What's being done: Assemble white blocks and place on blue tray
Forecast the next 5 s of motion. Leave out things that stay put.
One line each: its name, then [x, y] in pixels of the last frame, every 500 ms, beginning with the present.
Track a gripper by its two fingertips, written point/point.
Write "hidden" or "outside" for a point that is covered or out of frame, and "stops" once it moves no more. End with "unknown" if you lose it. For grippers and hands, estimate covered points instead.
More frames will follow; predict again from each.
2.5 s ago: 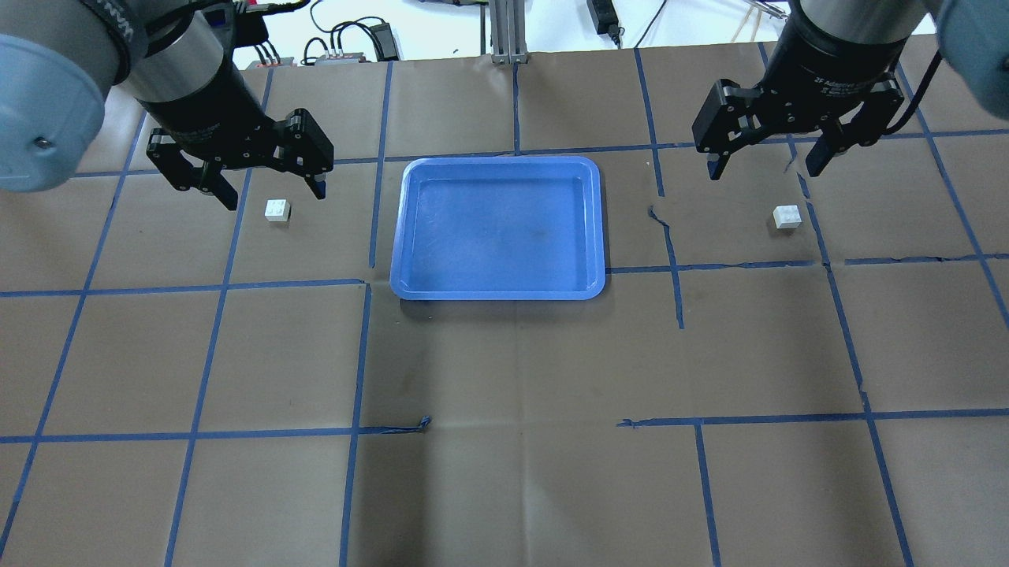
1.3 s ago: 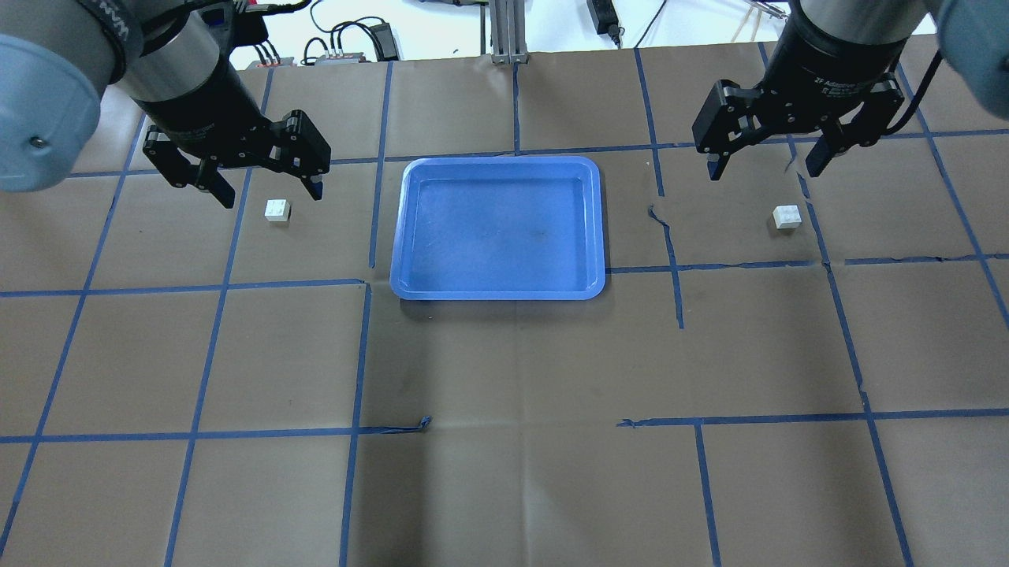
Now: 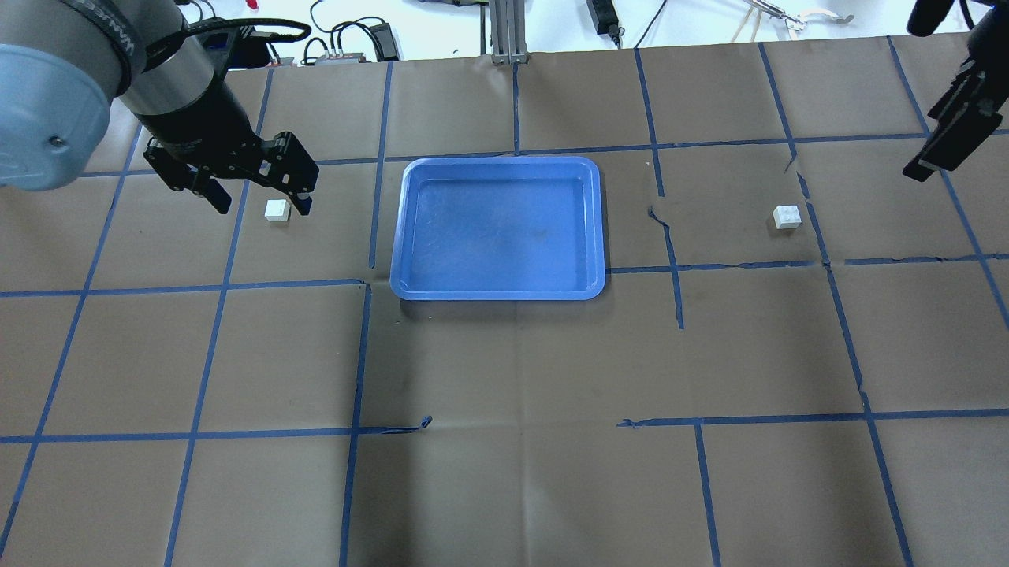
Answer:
small white block: [277, 211] [277, 211] [277, 211] [277, 211] [277, 211] [275, 211] [311, 206] [367, 199] [423, 192] [450, 215] [468, 230]
small white block: [787, 217] [787, 217] [787, 217] [787, 217] [787, 217] [787, 217] [787, 217] [787, 217] [787, 217] [786, 208] [780, 194]
robot's left gripper: [234, 207]/[306, 207] [236, 189]/[298, 196] [234, 187]/[288, 188] [234, 196]/[283, 194] [246, 204]/[293, 203] [264, 209]/[289, 209] [268, 202]/[286, 202] [323, 182]/[344, 182] [416, 189]/[436, 194] [465, 222]/[479, 237] [473, 211]/[479, 229]
robot's right gripper: [912, 174]/[935, 120] [951, 179]/[936, 119] [919, 179]/[897, 122] [852, 190]/[834, 140] [803, 209]/[790, 164] [789, 229]/[776, 185] [805, 238]/[794, 195] [803, 240]/[793, 202] [800, 230]/[794, 203] [798, 222]/[794, 205] [797, 198]/[793, 180]

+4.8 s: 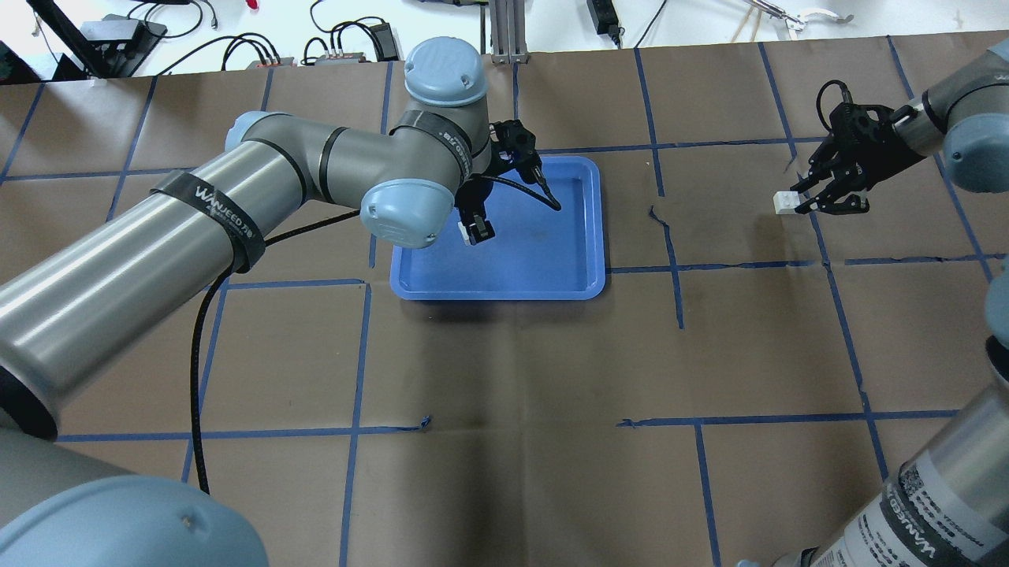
small white block: [785, 202] [771, 178] [727, 172] [700, 174] [687, 181] [669, 185] [628, 192] [578, 202] [529, 211] [510, 220] [506, 229]
robot's left gripper: [469, 219]/[477, 237] [476, 203]/[479, 222] [472, 222]/[473, 241] [476, 226]/[477, 244] [475, 227]/[478, 248] [449, 204]/[457, 243] [364, 191]/[384, 230] [305, 205]/[352, 233] [268, 189]/[340, 190] [268, 176]/[347, 168] [276, 170]/[355, 158]
robot's right gripper: [799, 209]/[795, 192] [783, 186]/[779, 167] [742, 181]/[736, 161] [709, 182]/[703, 162] [702, 189]/[696, 168] [688, 195]/[685, 175] [621, 194]/[621, 175] [544, 207]/[546, 188] [520, 220]/[522, 202] [519, 230]/[522, 212] [510, 239]/[513, 222]

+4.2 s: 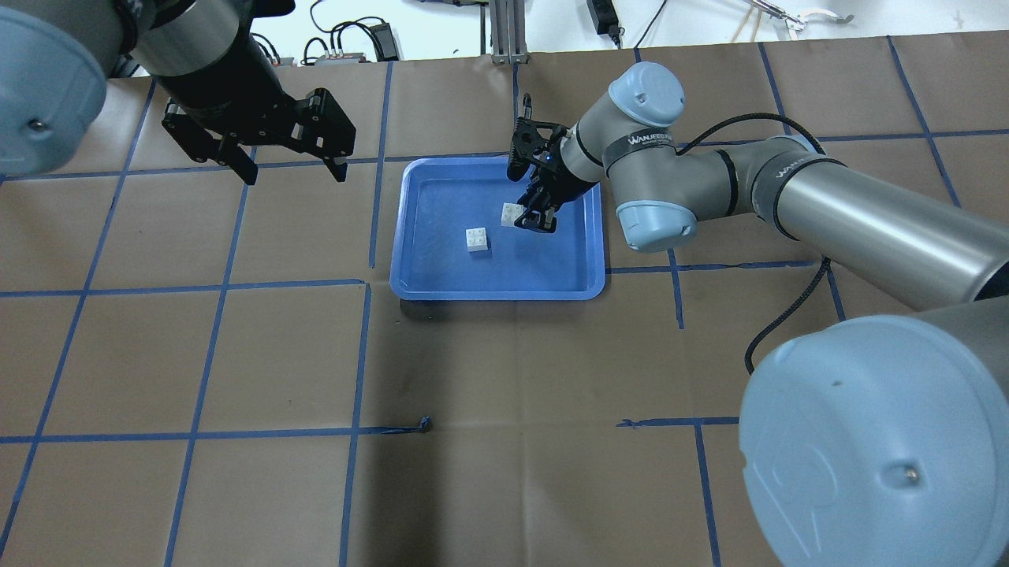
small white block: [512, 214] [509, 223] [505, 232] [501, 238] stops
robot's left gripper: [261, 179]/[341, 175] [273, 175]/[351, 166] [276, 164]/[355, 152] [265, 155]/[344, 141] [257, 152]/[337, 139] [250, 151]/[331, 137] [228, 153]/[311, 138] [225, 157]/[307, 142] [227, 160]/[309, 145] stops
robot's right gripper: [519, 224]/[522, 206] [517, 233]/[519, 216] [509, 242]/[512, 225] [509, 247]/[512, 230] [503, 249]/[506, 232] [500, 251]/[503, 233] [500, 251]/[502, 233] [499, 250]/[502, 232] [499, 252]/[503, 230] [500, 262]/[508, 217] [502, 254]/[511, 208]

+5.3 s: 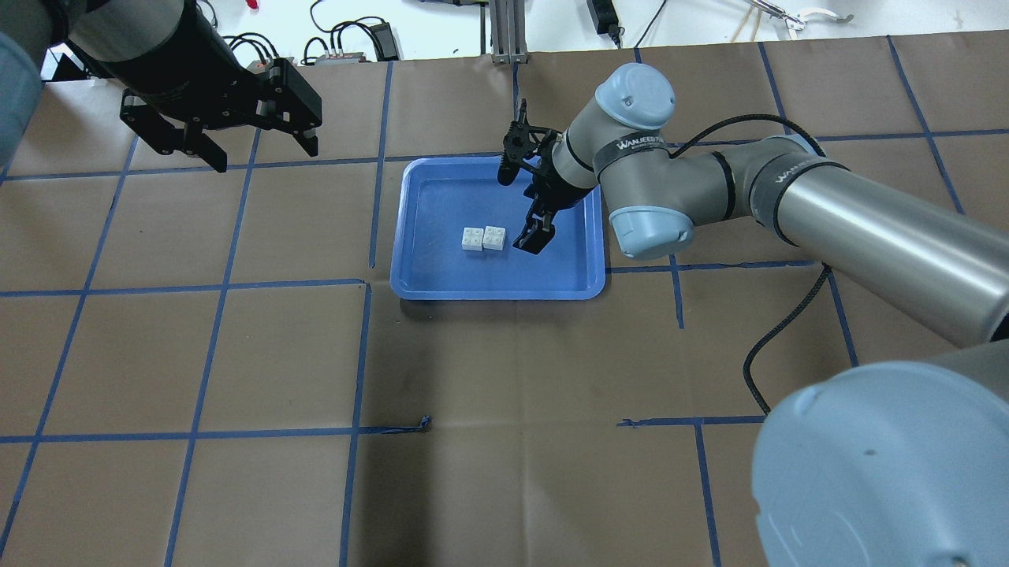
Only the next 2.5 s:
robot's right gripper: [519, 245]/[530, 199] [576, 223]/[601, 178] [635, 195]/[688, 163] [702, 166]/[782, 151] [712, 175]/[802, 173] [710, 178]/[800, 177]

